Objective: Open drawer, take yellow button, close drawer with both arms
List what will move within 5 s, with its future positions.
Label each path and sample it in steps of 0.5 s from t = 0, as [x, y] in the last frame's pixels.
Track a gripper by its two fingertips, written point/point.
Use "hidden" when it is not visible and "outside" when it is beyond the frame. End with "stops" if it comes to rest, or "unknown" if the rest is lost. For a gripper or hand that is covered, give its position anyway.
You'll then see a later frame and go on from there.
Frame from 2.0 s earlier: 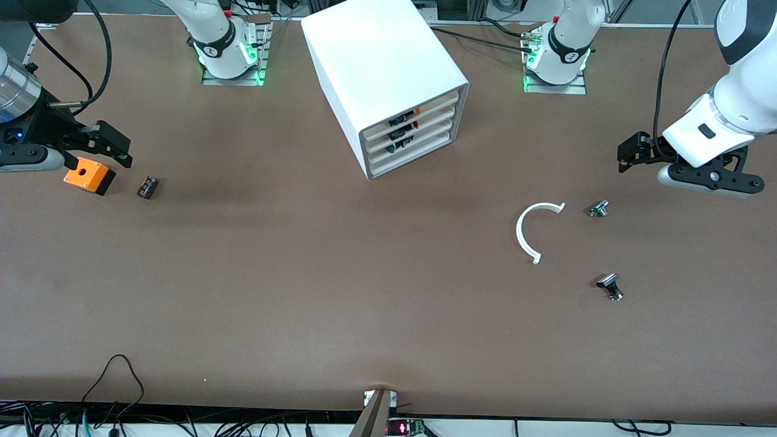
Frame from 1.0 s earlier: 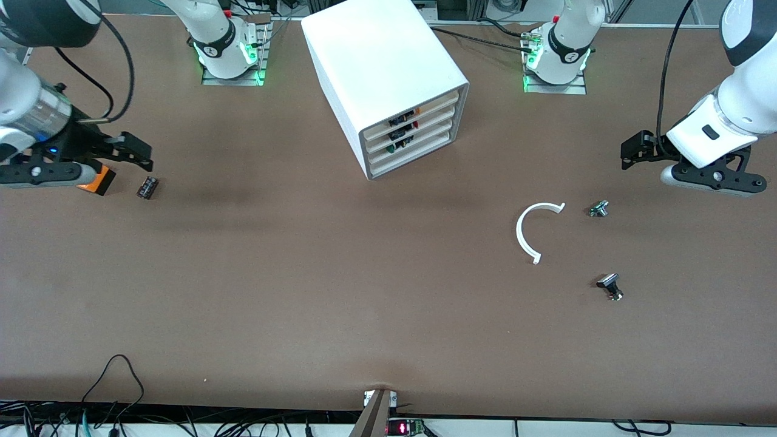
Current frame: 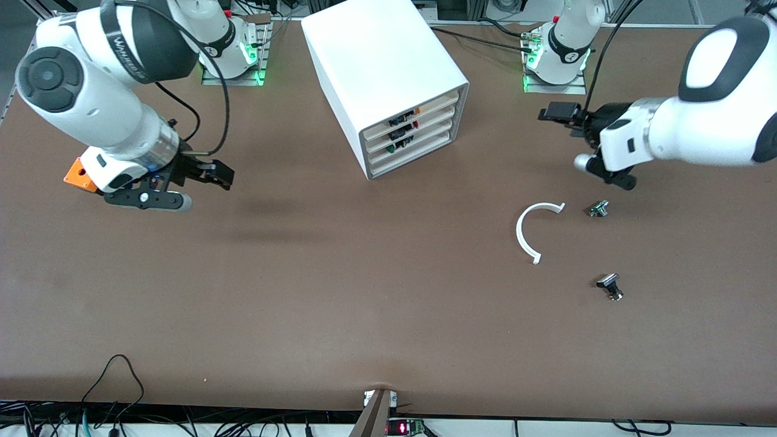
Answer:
white top drawer: [402, 93] [402, 93] [402, 93] [402, 93] [402, 93] [402, 94] [408, 104] [426, 135] stops
yellow button with black body: [404, 118] [404, 118] [404, 118] [404, 118] [404, 118] [404, 118] [412, 127] [438, 158] stops
robot's left gripper: [540, 116]/[570, 131] [460, 139]/[476, 159] [445, 122]/[452, 139] [438, 110]/[442, 126] [434, 106]/[438, 120] [429, 108]/[430, 114] [436, 117]/[437, 121] [465, 156]/[465, 159] [479, 159]/[484, 175] [524, 140]/[538, 163] [570, 133]/[601, 152]
robot's right gripper: [184, 183]/[227, 187] [224, 188]/[265, 197] [262, 188]/[300, 202] [290, 186]/[326, 204] [304, 194]/[340, 212] [316, 194]/[353, 212] [329, 194]/[366, 212] [365, 192]/[399, 213] [408, 177]/[437, 200] [418, 164]/[443, 190] [422, 154]/[446, 180]

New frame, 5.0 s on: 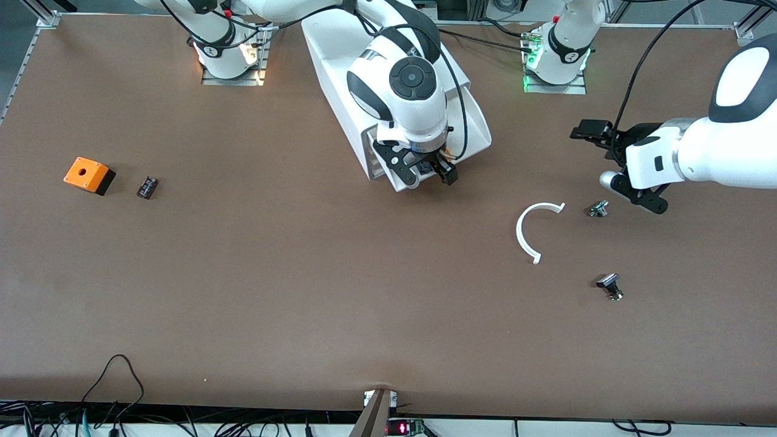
yellow button with black body: [439, 160] [436, 160] [433, 159] [433, 158] [433, 157] [434, 153] [414, 153] [372, 164] [287, 209] [229, 226] [203, 237]
robot's left gripper: [573, 134]/[604, 153] [579, 149]/[615, 165] [575, 162]/[609, 177] [584, 176]/[620, 191] [585, 177]/[620, 192] [585, 177]/[621, 192] [584, 177]/[620, 191] [575, 179]/[612, 190] [515, 196]/[554, 196] [464, 192]/[500, 182] [447, 179]/[479, 164]
robot's right gripper: [422, 154]/[446, 180] [420, 150]/[439, 171] [422, 144]/[443, 166] [429, 137]/[448, 156] [428, 138]/[448, 157] [430, 141]/[445, 155] [434, 144]/[444, 152] [383, 156]/[396, 163] [281, 199]/[295, 201] [224, 228]/[237, 228] [189, 237]/[201, 237]

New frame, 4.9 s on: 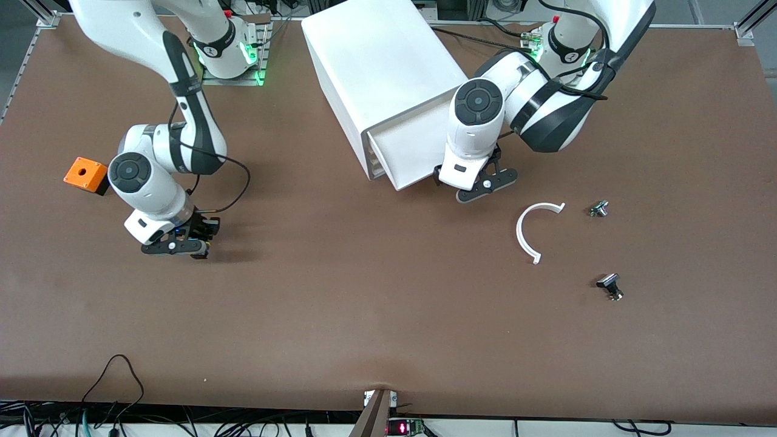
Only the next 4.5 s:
white top drawer: [427, 137] [420, 127] [405, 100] [402, 94] stops
robot's left gripper: [448, 181]/[481, 166] [432, 165]/[464, 150] [412, 142]/[445, 131] [405, 133]/[438, 122] [414, 130]/[448, 119] [474, 160]/[513, 152] [566, 151]/[613, 149] [616, 152]/[663, 161] [617, 153]/[666, 164] [629, 166]/[678, 175]
robot's right gripper: [196, 238]/[208, 237] [197, 235]/[208, 235] [192, 240]/[215, 239] [168, 240]/[204, 234] [116, 210]/[160, 202] [92, 174]/[139, 173] [84, 157]/[135, 158] [59, 131]/[113, 135] [71, 135]/[121, 140] [71, 133]/[122, 137]

